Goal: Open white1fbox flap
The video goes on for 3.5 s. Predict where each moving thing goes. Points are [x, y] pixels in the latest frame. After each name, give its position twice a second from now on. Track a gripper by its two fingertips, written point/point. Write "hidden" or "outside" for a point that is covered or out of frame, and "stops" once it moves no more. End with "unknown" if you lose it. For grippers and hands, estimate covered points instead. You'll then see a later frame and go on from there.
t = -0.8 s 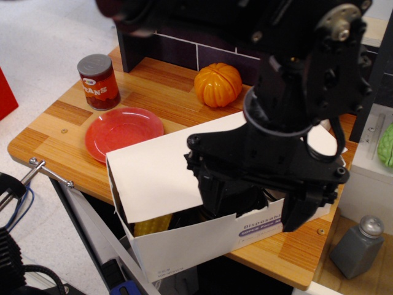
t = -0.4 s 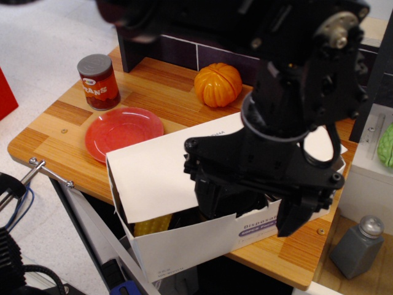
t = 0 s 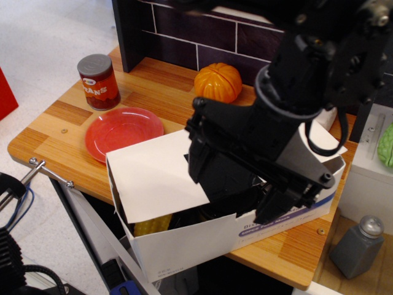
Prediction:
white box flap with black tape: [217, 156] [217, 156] [217, 156] [216, 150] [208, 124] [198, 94] [191, 83] [186, 77]
black robot gripper: [195, 181]/[259, 222] [202, 188]/[258, 229] [196, 171]/[246, 216] [183, 148]/[226, 200] [151, 121]/[183, 154] [116, 92]/[137, 100] [101, 74]/[117, 79] [93, 63]/[107, 69]

